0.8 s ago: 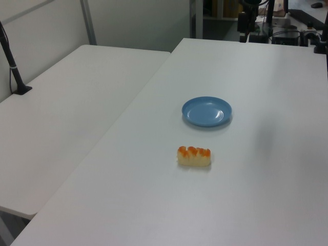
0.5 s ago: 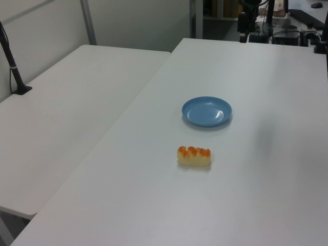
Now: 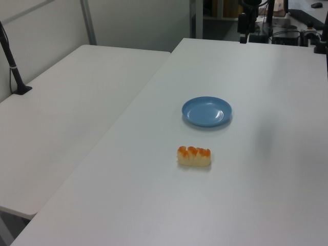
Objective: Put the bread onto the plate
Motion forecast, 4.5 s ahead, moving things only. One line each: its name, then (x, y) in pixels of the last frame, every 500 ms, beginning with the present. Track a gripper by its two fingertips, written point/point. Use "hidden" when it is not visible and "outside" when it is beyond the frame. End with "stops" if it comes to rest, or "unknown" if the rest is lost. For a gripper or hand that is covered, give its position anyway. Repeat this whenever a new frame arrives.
bread with orange top: (194, 156) (194, 156) (194, 156) (194, 156) (194, 156) (191, 150) (196, 119) (206, 104) (208, 108) (207, 110)
gripper: (251, 33)/(244, 43) (237, 51)/(231, 62) (219, 94)/(211, 108) (208, 137)/(197, 153) (202, 146)/(193, 162) (196, 152)/(193, 157) (199, 117)/(196, 121) (211, 99)/(209, 103) (212, 100)/(206, 110) (214, 78)/(205, 91)

